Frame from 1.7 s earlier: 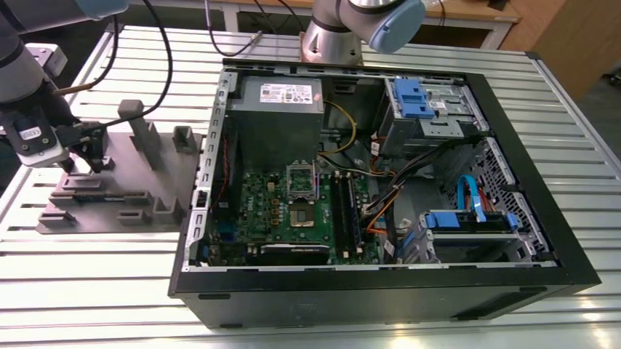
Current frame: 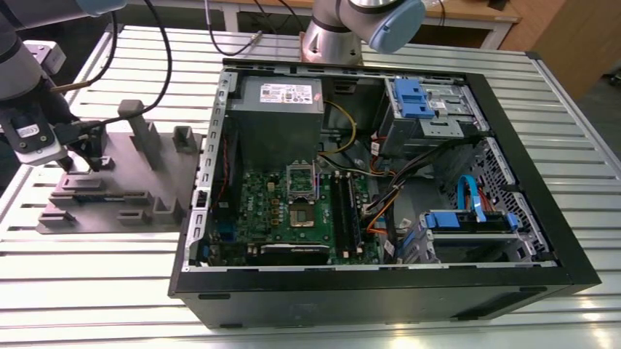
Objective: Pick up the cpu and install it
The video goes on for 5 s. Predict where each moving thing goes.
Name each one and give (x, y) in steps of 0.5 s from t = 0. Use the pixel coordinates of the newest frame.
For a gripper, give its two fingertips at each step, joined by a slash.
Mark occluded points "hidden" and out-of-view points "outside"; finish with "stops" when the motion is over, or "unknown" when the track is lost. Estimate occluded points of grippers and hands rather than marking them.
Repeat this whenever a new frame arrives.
silver square CPU: (80, 164) (79, 164) (79, 163) (77, 161) (75, 159) (74, 158) (72, 156) (71, 154) (69, 151) (66, 149) (64, 146)
gripper: (99, 171)/(75, 171) (99, 171)/(75, 171) (99, 171)/(74, 171) (97, 169)/(72, 169) (96, 167)/(71, 167) (94, 165)/(69, 165) (93, 164)/(68, 164) (92, 162)/(66, 162) (90, 160)/(64, 159) (88, 157)/(62, 157) (86, 155)/(60, 155)

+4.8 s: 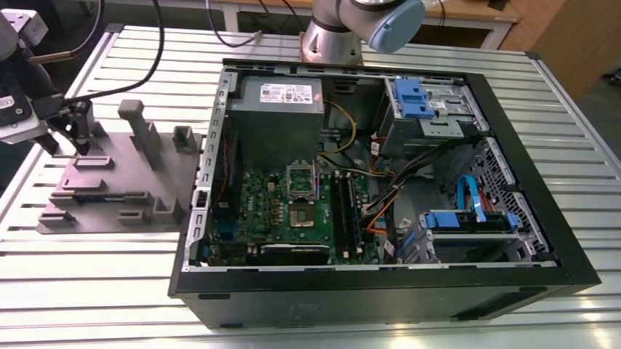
silver square CPU: (65, 147) (63, 145) (61, 142) (58, 139) (56, 136) (54, 134) (53, 134) (53, 134) (53, 134) (53, 133) (50, 129)
gripper: (87, 156)/(60, 156) (85, 153)/(58, 153) (82, 150)/(55, 150) (80, 147)/(52, 147) (77, 144)/(50, 144) (76, 142)/(48, 142) stops

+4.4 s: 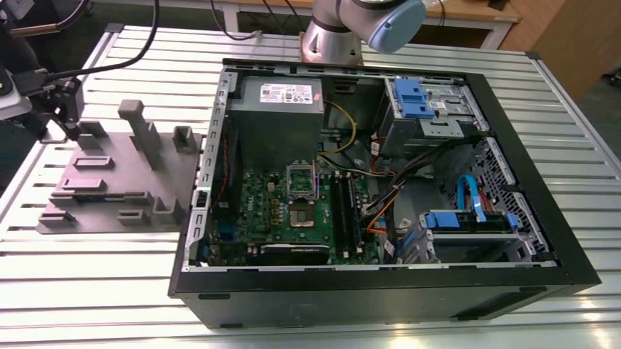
silver square CPU: (53, 134) (51, 130) (48, 127) (45, 123) (42, 119) (39, 115) (35, 111) (32, 107) (28, 102) (23, 96) (19, 91)
gripper: (77, 141)/(49, 141) (75, 139)/(47, 139) (72, 136)/(44, 136) (69, 132)/(41, 132) (66, 128)/(37, 128) (62, 124)/(33, 123) (59, 119)/(29, 119) (56, 115)/(25, 115) (53, 111)/(21, 111) (49, 106)/(17, 106) (45, 101)/(13, 101)

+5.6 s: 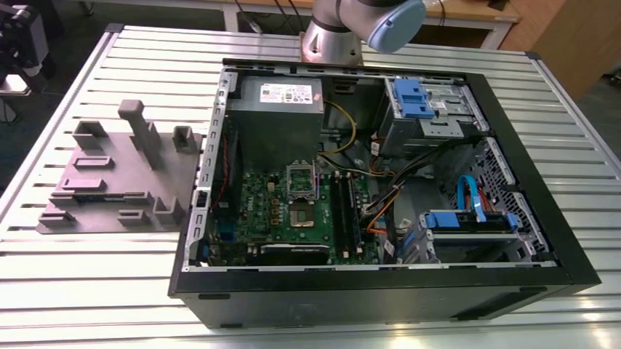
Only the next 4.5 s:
silver square CPU: (14, 84) (12, 82) (12, 81) (13, 81) (15, 81) (19, 81) (21, 81) (24, 81) stops
gripper: (40, 95)/(7, 94) (38, 92)/(4, 91) (37, 92)/(4, 91) (38, 92)/(5, 91) (41, 92)/(7, 91) (43, 92)/(10, 91) (45, 92)/(12, 91) (48, 92)/(15, 91) (51, 92)/(17, 91) (53, 92)/(20, 91)

